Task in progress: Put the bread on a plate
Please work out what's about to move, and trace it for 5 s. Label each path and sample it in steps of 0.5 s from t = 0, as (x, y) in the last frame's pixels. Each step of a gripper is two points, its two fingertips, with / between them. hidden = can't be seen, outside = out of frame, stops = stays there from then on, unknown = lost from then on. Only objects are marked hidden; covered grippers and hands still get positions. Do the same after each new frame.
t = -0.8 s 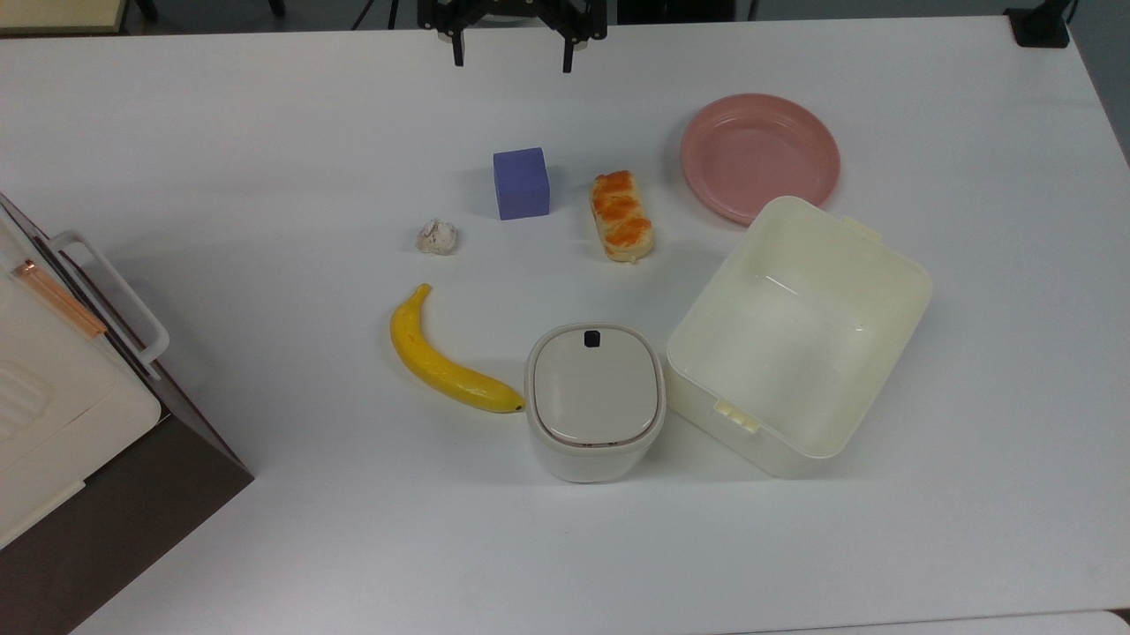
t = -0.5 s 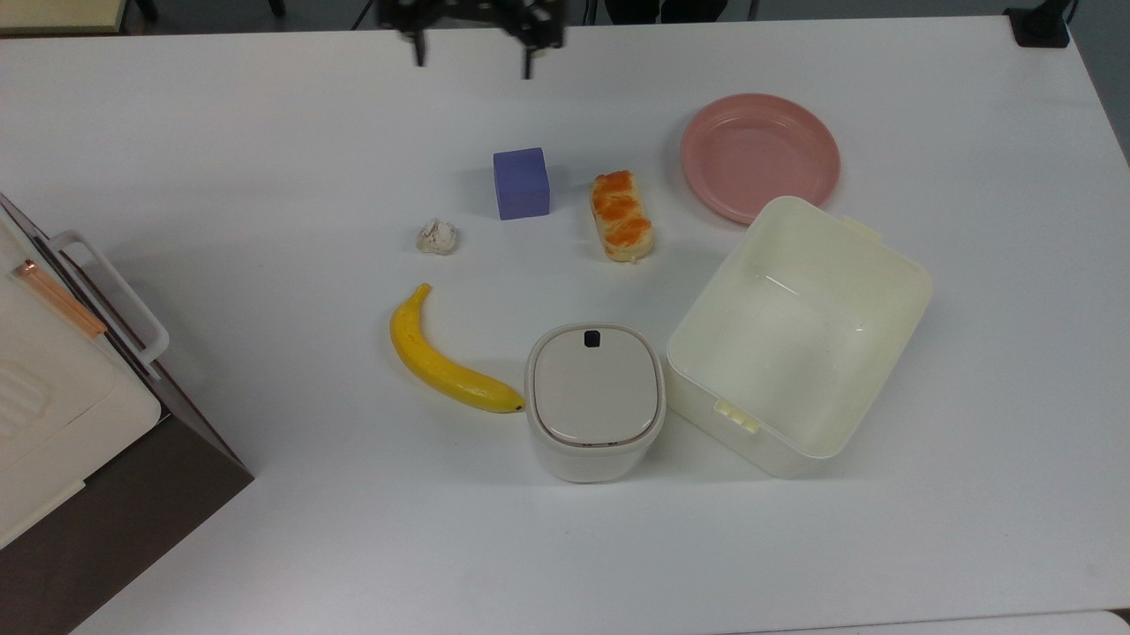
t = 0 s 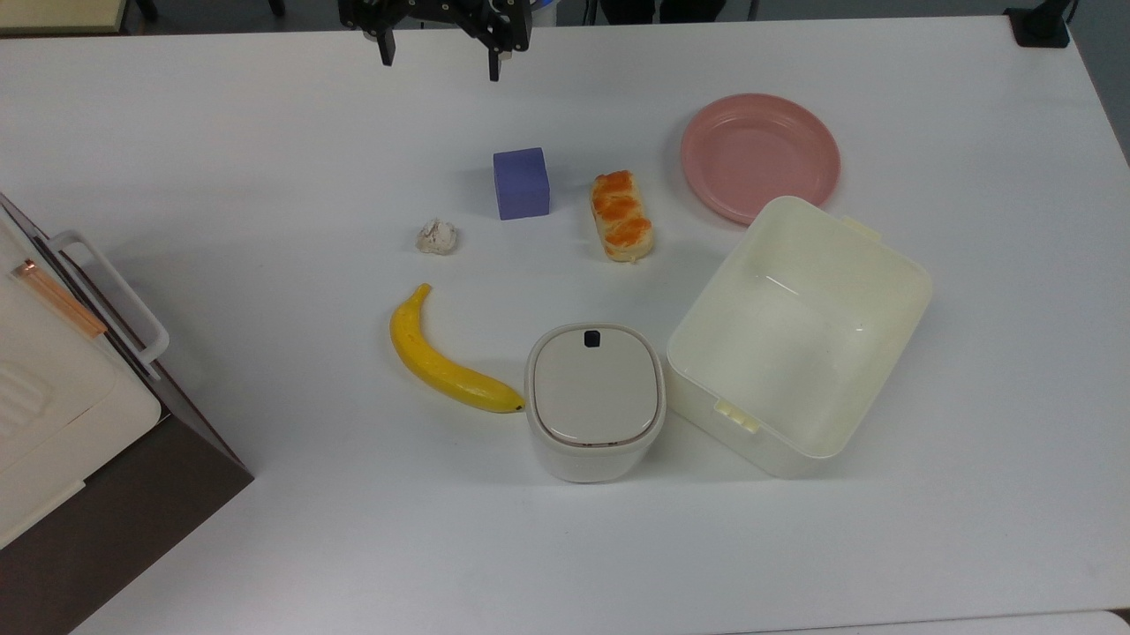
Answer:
golden bread roll: (621, 217) (621, 217) (621, 217) (621, 217) (621, 217) (621, 217) (633, 212) (689, 174) (742, 150) (750, 159) (743, 175)
black two-finger gripper: (387, 65)/(494, 79) (387, 65)/(494, 79) (415, 90)/(518, 97) (476, 149)/(568, 147) (545, 200)/(626, 191) (580, 224)/(650, 212) (608, 225)/(655, 213) (671, 187)/(711, 172) (722, 164)/(768, 148) (714, 154)/(777, 140) (666, 142)/(751, 133)

